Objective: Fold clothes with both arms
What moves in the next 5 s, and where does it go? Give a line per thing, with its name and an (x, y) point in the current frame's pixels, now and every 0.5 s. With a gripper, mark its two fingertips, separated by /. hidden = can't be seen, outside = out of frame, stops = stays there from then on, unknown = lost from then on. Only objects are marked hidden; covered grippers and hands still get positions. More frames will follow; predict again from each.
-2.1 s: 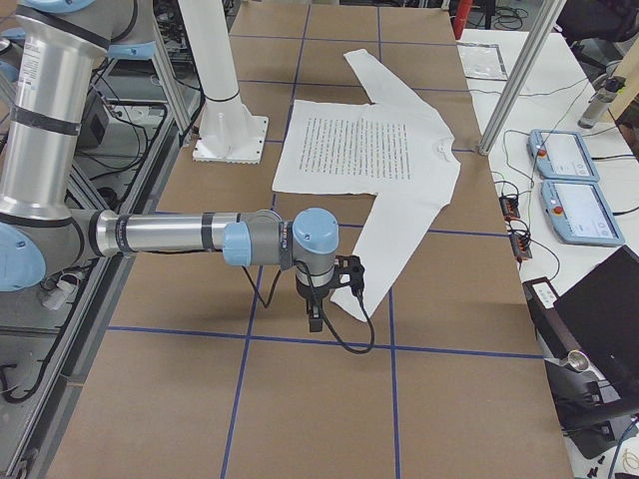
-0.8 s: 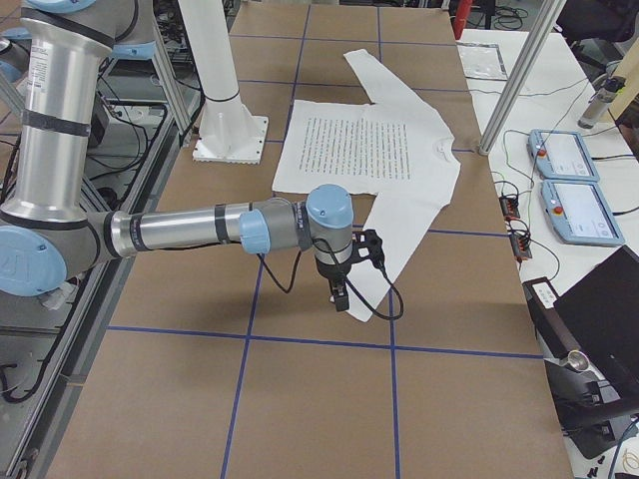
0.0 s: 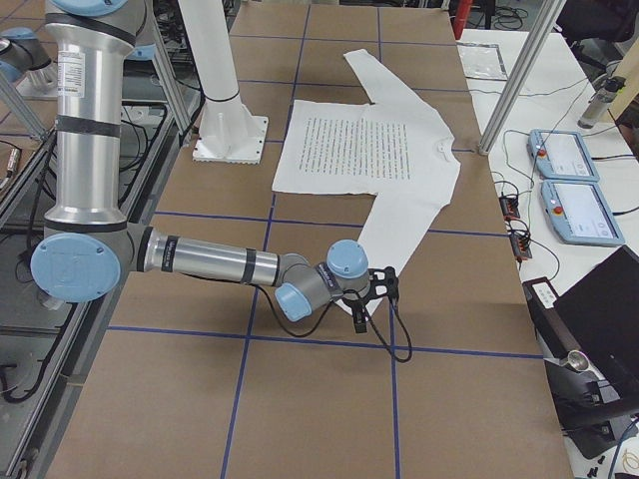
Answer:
white long-sleeve printed shirt: (377, 162) (377, 162) (377, 162) (377, 162) (377, 162) (377, 161) (377, 159) (375, 153) (373, 148) stops
robot's right gripper: (359, 295)/(362, 325) (362, 298)/(366, 325) (361, 302)/(364, 325) (360, 306)/(362, 327) (361, 311)/(362, 322) (363, 308)/(363, 308) (375, 257)/(375, 258) (395, 169)/(395, 169) (402, 126)/(402, 127) (411, 104)/(411, 105) (401, 111)/(401, 111)

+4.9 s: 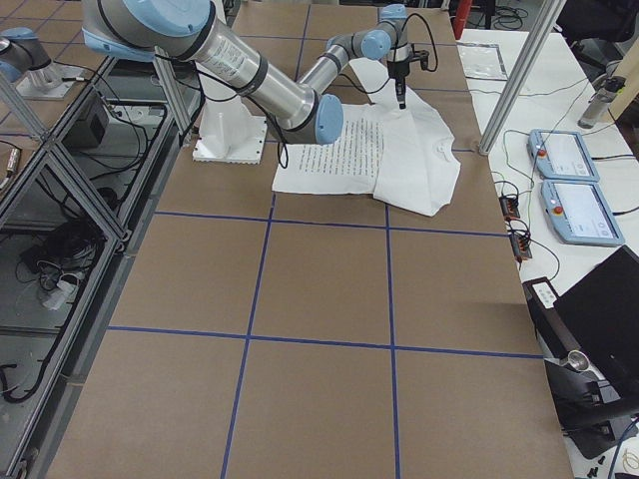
robot's left gripper: outside outside outside outside outside outside (374, 16)/(368, 24) (361, 35)/(358, 43) (352, 47)/(348, 55) (348, 52)/(343, 60) (346, 54)/(343, 59)
robot's right gripper: (403, 109)/(403, 109) (398, 112)/(398, 112) (401, 106)/(401, 106) (404, 98)/(401, 105) (408, 88)/(405, 101) (419, 102)/(421, 115) (417, 143)/(424, 161) (396, 168)/(404, 187) (393, 169)/(400, 189) stops

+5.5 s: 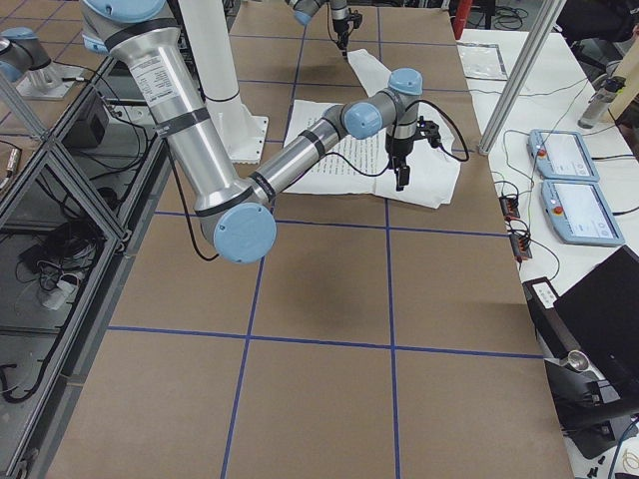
robot's left gripper: (345, 57)/(345, 57) (348, 53)/(348, 53) (361, 51)/(361, 52) (384, 57)/(384, 57) (398, 64)/(398, 64) (399, 88)/(399, 88) (386, 122)/(386, 122) (374, 146)/(374, 146) (371, 136)/(370, 143) (379, 103)/(376, 111) (390, 74)/(382, 82)
robot's right gripper: (392, 170)/(399, 190) (392, 170)/(399, 190) (380, 183)/(387, 204) (376, 200)/(387, 223) (377, 204)/(386, 229) (377, 205)/(386, 230) (376, 206)/(386, 230) (377, 206)/(386, 231) (383, 204)/(393, 228) (390, 173)/(398, 194) (397, 146)/(403, 162)

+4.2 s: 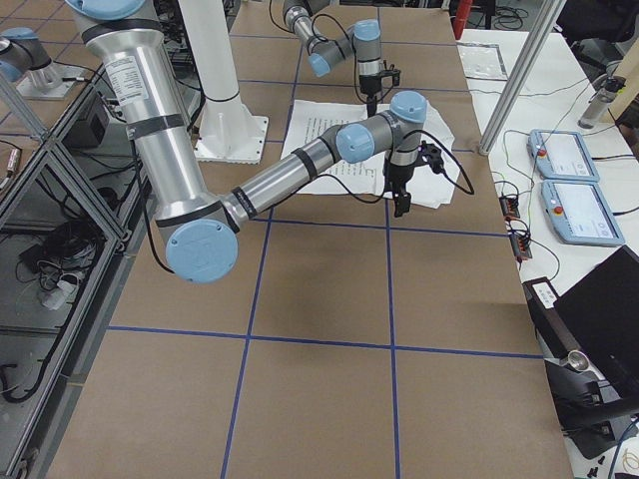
robot's left gripper: (374, 120)/(373, 129) (384, 90)/(379, 98) (393, 64)/(384, 72) (394, 60)/(384, 69) stops
robot's right gripper: (388, 192)/(398, 214) (392, 160)/(399, 179) (398, 136)/(405, 150) (391, 135)/(399, 144) (383, 141)/(392, 148) (379, 144)/(387, 149) (382, 147)/(384, 149) (393, 146)/(393, 146) (414, 155)/(415, 155) (417, 160)/(424, 163) (411, 148)/(424, 157)

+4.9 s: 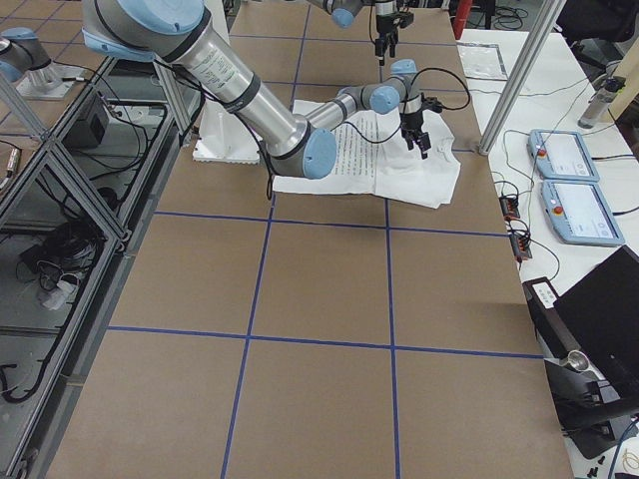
robot's left gripper: (392, 59)/(382, 67) (391, 59)/(382, 66) (382, 52)/(374, 59) (364, 52)/(359, 58) (341, 67)/(338, 74) (323, 80)/(320, 88) (313, 86)/(311, 95) (307, 90)/(305, 99) (302, 96)/(300, 104) (301, 99)/(300, 105) (299, 101)/(298, 106)
robot's right gripper: (411, 150)/(424, 159) (403, 137)/(412, 152) (374, 145)/(378, 163) (334, 147)/(333, 166) (314, 147)/(312, 166) (305, 147)/(302, 165) (299, 152)/(296, 171) (295, 158)/(292, 177) stops

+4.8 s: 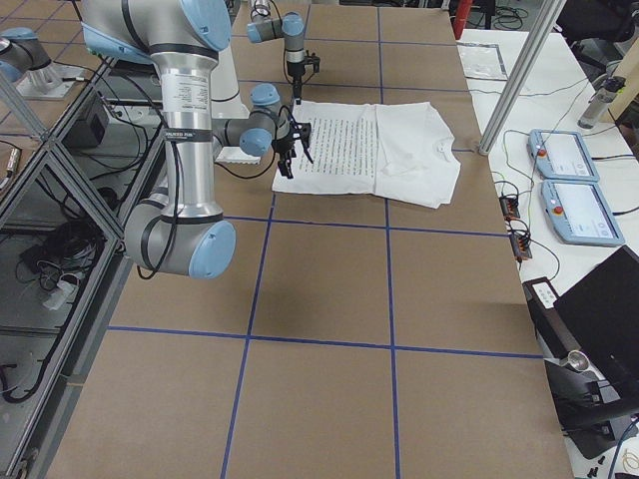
white long-sleeve printed shirt: (367, 152) (367, 152) (367, 152) (367, 152) (367, 152) (367, 152) (367, 152) (367, 152) (367, 152) (358, 147) (346, 140)
robot's left gripper: (300, 100)/(299, 105) (298, 103)/(298, 105) (297, 103)/(297, 103) (296, 101)/(296, 101) (296, 102)/(296, 102) (296, 102)/(296, 102) (296, 102)/(296, 102) (296, 102)/(296, 102) (296, 102)/(296, 102) (294, 97)/(294, 98) (279, 63)/(279, 64)
robot's right gripper: (294, 159)/(291, 178) (293, 160)/(290, 179) (288, 166)/(285, 185) (281, 172)/(277, 192) (280, 179)/(277, 192) (281, 181)/(276, 194) (281, 181)/(275, 194) (281, 179)/(275, 191) (280, 182)/(278, 187) (277, 180)/(277, 180) (261, 147)/(261, 148)

